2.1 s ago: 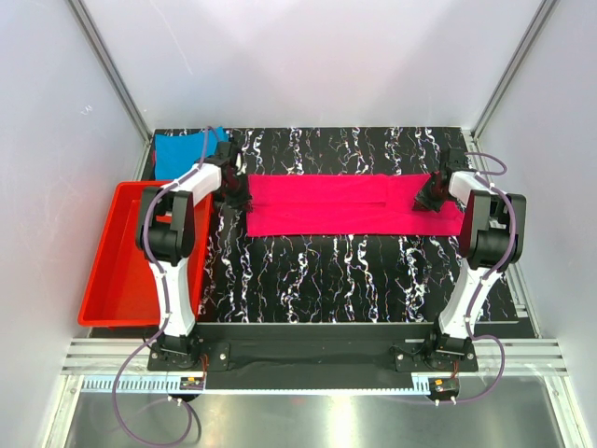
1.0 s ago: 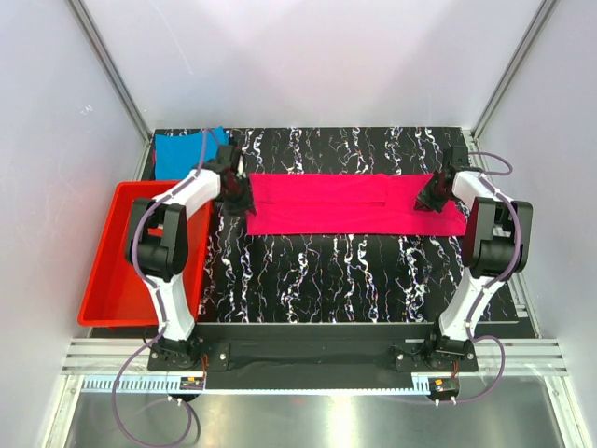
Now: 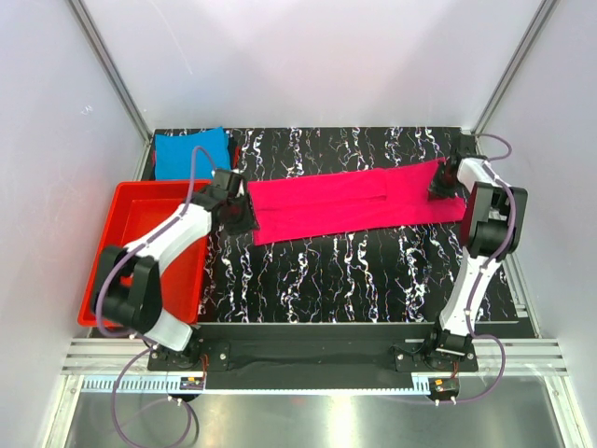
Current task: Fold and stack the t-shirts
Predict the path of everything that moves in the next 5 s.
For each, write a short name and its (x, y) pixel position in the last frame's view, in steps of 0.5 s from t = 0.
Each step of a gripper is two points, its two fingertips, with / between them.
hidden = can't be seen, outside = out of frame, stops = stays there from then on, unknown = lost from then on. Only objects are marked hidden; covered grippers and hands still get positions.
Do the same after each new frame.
pink t-shirt: (358, 203) (359, 202) (360, 201) (360, 201) (359, 203) (357, 199) (357, 199) (357, 199) (357, 199) (355, 201) (344, 213)
robot's left gripper: (249, 230)/(259, 227) (261, 210)/(272, 209) (261, 228)/(269, 227) (262, 242)/(268, 241) (263, 258)/(270, 256) (277, 210)/(287, 209) (258, 225)/(267, 225) (252, 248)/(262, 247) (275, 206)/(278, 206) (268, 222)/(272, 222) (269, 255)/(273, 254)
robot's right gripper: (430, 198)/(430, 198) (434, 166)/(434, 166) (416, 202)/(416, 202) (427, 211)/(427, 211) (436, 203)/(436, 203) (440, 182)/(440, 182) (432, 193)/(432, 193) (427, 200)/(427, 201) (424, 197)/(424, 197) (422, 189)/(422, 189) (401, 183)/(401, 183)

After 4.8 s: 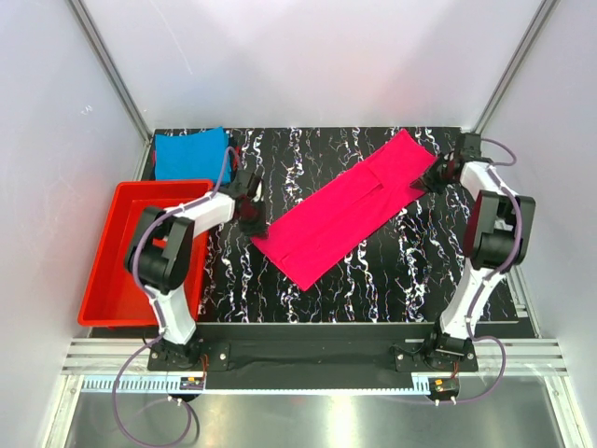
pink t-shirt: (343, 209) (344, 218) (341, 223) (339, 222) (340, 221) (340, 221) (340, 222) (338, 226) (329, 229) (322, 228) (320, 227)
robot's left gripper: (263, 238)/(267, 237) (268, 268)/(275, 267) (269, 247)/(277, 246) (280, 264)/(287, 264) (265, 248)/(280, 248) (262, 259)/(276, 258) (266, 270)/(276, 269) (277, 282)/(277, 282) (272, 295)/(272, 295) (275, 297)/(276, 297) (261, 293)/(273, 290)
robot's right gripper: (412, 186)/(412, 186) (392, 178)/(392, 178) (375, 168)/(375, 168) (371, 168)/(374, 171) (347, 226)/(360, 234) (345, 271)/(359, 279) (352, 273)/(365, 279) (372, 171)/(372, 171) (358, 171)/(358, 171) (325, 164)/(325, 164) (341, 175)/(353, 180)

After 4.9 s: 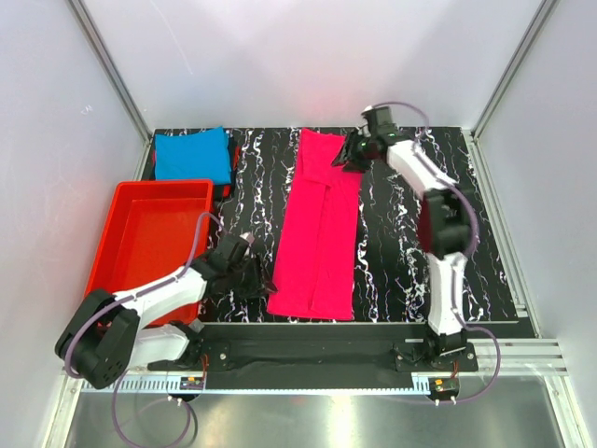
pink t-shirt: (320, 227) (320, 227) (320, 227) (320, 227) (320, 227) (320, 227) (322, 228) (324, 228) (326, 219) (326, 204) (326, 197)
robot's left gripper: (266, 294)/(276, 290) (258, 295)/(269, 292) (261, 300)/(270, 298) (257, 300)/(270, 297) (262, 304)/(272, 302) (265, 307)/(269, 306) (270, 307)/(270, 307) (282, 314)/(282, 314) (291, 280)/(291, 280) (288, 230)/(288, 230) (289, 200)/(289, 200)
robot's right gripper: (333, 166)/(342, 170) (351, 285)/(366, 291) (353, 304)/(366, 310) (346, 305)/(358, 311) (346, 309)/(356, 313) (347, 310)/(355, 313) (352, 313)/(352, 313) (361, 315)/(361, 315) (361, 284)/(361, 284) (360, 230)/(360, 230) (359, 204)/(359, 204)

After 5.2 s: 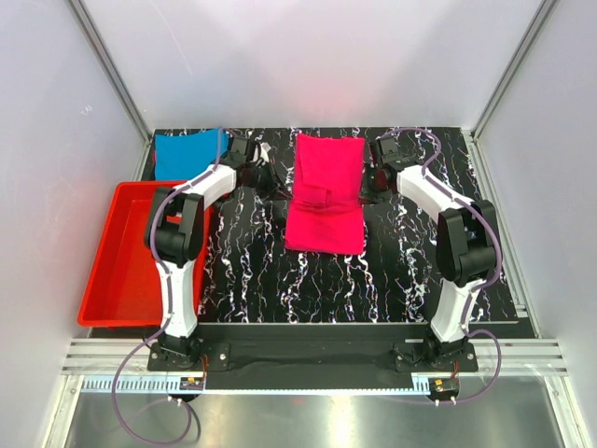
pink t-shirt: (326, 195) (326, 194) (326, 193) (326, 191) (326, 191) (326, 191) (326, 191) (326, 191) (326, 191) (326, 194) (326, 213)
robot's left gripper: (292, 197)/(292, 197) (293, 194)/(293, 194) (292, 188)/(292, 188) (285, 185)/(291, 181) (278, 197)/(283, 194) (280, 241)/(285, 238) (282, 233)/(290, 229) (284, 242)/(289, 240) (284, 242)/(291, 238) (287, 243)/(287, 243) (295, 272)/(295, 272)
robot's right gripper: (361, 202)/(361, 202) (363, 200)/(363, 200) (363, 192)/(363, 192) (362, 185)/(366, 187) (360, 202)/(365, 203) (357, 237)/(360, 239) (358, 230)/(367, 234) (355, 243)/(366, 250) (354, 244)/(361, 249) (358, 248)/(358, 249) (369, 264)/(369, 264)

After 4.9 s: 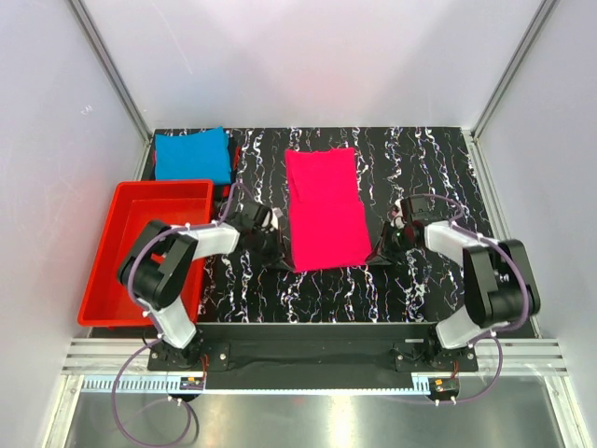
pink t-shirt: (326, 211) (326, 227) (324, 213) (322, 199) (318, 190) (316, 184) stops
robot's left gripper: (294, 267)/(294, 267) (293, 284)/(293, 284) (294, 252)/(294, 252) (280, 195)/(280, 195) (279, 165)/(279, 165) (277, 141)/(283, 138) (273, 177)/(278, 174) (287, 204)/(291, 203) (281, 194)/(287, 192) (295, 157)/(299, 155) (284, 151)/(287, 148)
robot's right gripper: (368, 262)/(368, 262) (373, 273)/(373, 273) (373, 244)/(373, 244) (362, 188)/(362, 188) (350, 165)/(350, 165) (347, 155)/(349, 157) (347, 176)/(357, 182) (344, 196)/(346, 197) (349, 199)/(352, 201) (339, 162)/(340, 164) (351, 162)/(354, 165)

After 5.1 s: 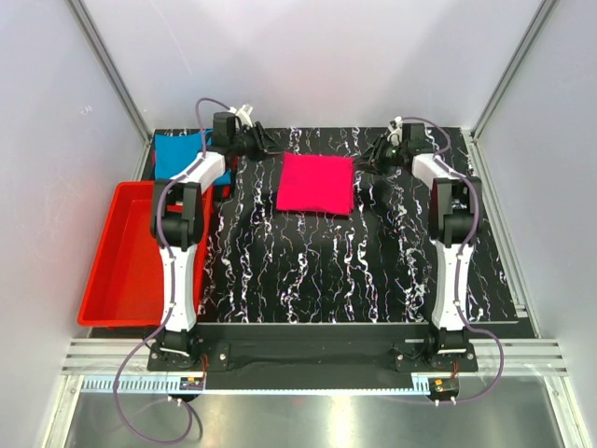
pink t-shirt: (315, 185) (315, 187) (330, 211) (336, 224) (336, 224) (337, 226) (339, 230) (340, 231) (340, 231) (329, 229) (298, 216)
robot's left gripper: (281, 153)/(285, 150) (300, 199)/(303, 198) (289, 226)/(293, 224) (295, 194)/(308, 192) (303, 204)/(314, 202) (300, 234)/(310, 230) (295, 237)/(308, 231) (294, 210)/(307, 205) (304, 211)/(310, 209) (299, 209)/(299, 209) (275, 184)/(275, 184)
robot's right gripper: (353, 165)/(356, 168) (323, 189)/(325, 190) (342, 230)/(345, 231) (348, 228)/(353, 230) (350, 218)/(355, 219) (352, 227)/(357, 228) (348, 223)/(354, 225) (350, 219)/(356, 221) (351, 220)/(356, 221) (352, 217)/(358, 218) (352, 213)/(358, 215)

